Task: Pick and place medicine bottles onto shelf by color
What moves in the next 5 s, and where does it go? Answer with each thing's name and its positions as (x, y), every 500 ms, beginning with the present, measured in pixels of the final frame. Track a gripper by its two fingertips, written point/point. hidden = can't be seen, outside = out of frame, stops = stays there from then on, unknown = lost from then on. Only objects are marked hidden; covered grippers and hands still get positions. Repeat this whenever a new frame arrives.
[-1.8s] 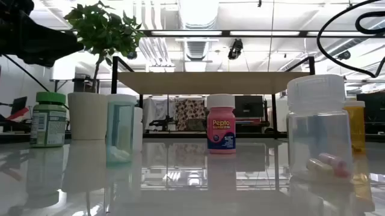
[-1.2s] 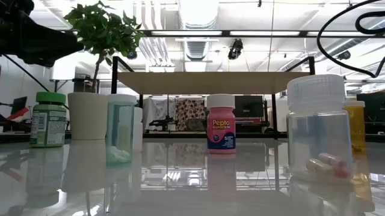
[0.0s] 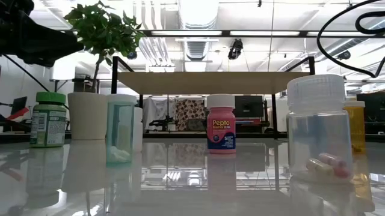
robot's left gripper: (82, 49)/(76, 45) (82, 49)/(76, 45) (82, 49)/(76, 45) (82, 49)/(76, 45) (82, 49)/(76, 45) (82, 49)/(76, 45) (82, 34)/(77, 27) (81, 10)/outside (80, 8)/outside stops
robot's right gripper: outside outside outside outside outside outside outside outside outside (360, 66)/(355, 73) (363, 80)/(357, 86)

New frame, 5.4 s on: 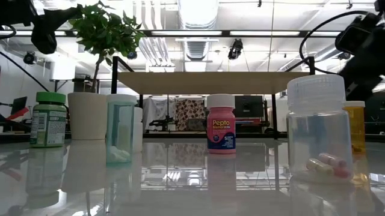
white medicine bottle: (131, 130) (131, 130) (131, 130) (131, 130) (131, 130) (131, 130) (131, 130) (131, 130) (131, 130) (133, 129) (137, 136)
robot's left gripper: (80, 5)/outside outside outside outside outside (150, 38)/(150, 38) (129, 75)/(129, 71) (127, 98)/(130, 99) (128, 107)/(131, 109) (129, 108)/(130, 109) (147, 73)/(148, 68)
robot's right gripper: (341, 80)/(337, 86) (308, 7)/(303, 12) outside outside outside outside outside outside stops

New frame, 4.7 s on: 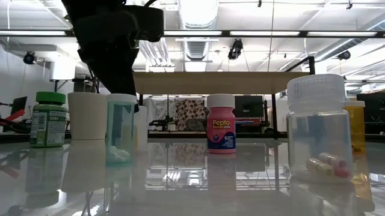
white medicine bottle: (135, 128) (139, 141) (143, 141) (146, 141) (152, 141) (159, 140) (165, 111) (117, 50) (16, 84) (1, 106) (8, 129)
robot's left gripper: (132, 106)/(133, 107) (153, 62)/(154, 58) (124, 102)/(114, 100) (130, 128)/(116, 133) (142, 132)/(132, 139) (142, 137)/(137, 142) (151, 116)/(149, 115) (115, 21)/outside outside/(7, 55) outside outside/(3, 90)

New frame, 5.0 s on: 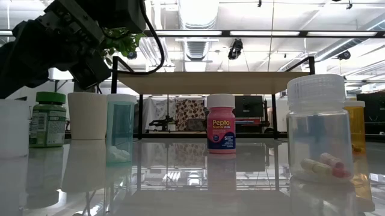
white medicine bottle: (8, 129) (17, 129) (17, 129) (17, 129) (17, 129) (18, 127) hidden (162, 2) (160, 44) (160, 64) (158, 67)
robot's left gripper: outside/(3, 90) (39, 87)/(48, 77) (29, 98)/(32, 90) (21, 106)/(24, 101) (20, 109)/(22, 105) (21, 105)/(22, 102) outside (154, 4)/outside (155, 51)/(160, 46) (153, 56)/(159, 52) (152, 62)/(157, 59)

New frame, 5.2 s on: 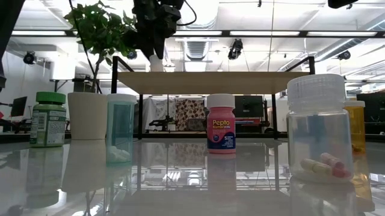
robot's left gripper: (152, 62)/(157, 58) (150, 62)/(159, 56) (152, 51)/(156, 48) (153, 58)/(153, 58) (162, 54)/(162, 54) (159, 59)/(159, 59) (150, 61)/(150, 61) (181, 4)/(181, 4) outside outside outside

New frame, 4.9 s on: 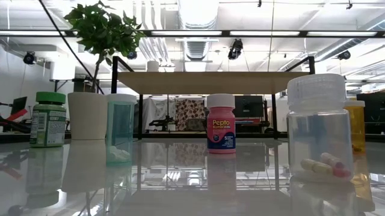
pink Pepto-Bismol bottle: (221, 124) (221, 124) (221, 124) (221, 124) (221, 124) (221, 122) (222, 40) (206, 4) (201, 26) (207, 44) (211, 54)
robot's right gripper: outside (235, 12)/(243, 34) (214, 73)/(232, 77) (210, 99)/(228, 94) (210, 109)/(226, 103) (214, 107)/(223, 104) (220, 20)/(224, 35) outside (197, 15)/(203, 22) (202, 35)/(210, 39) (200, 35)/(211, 41)

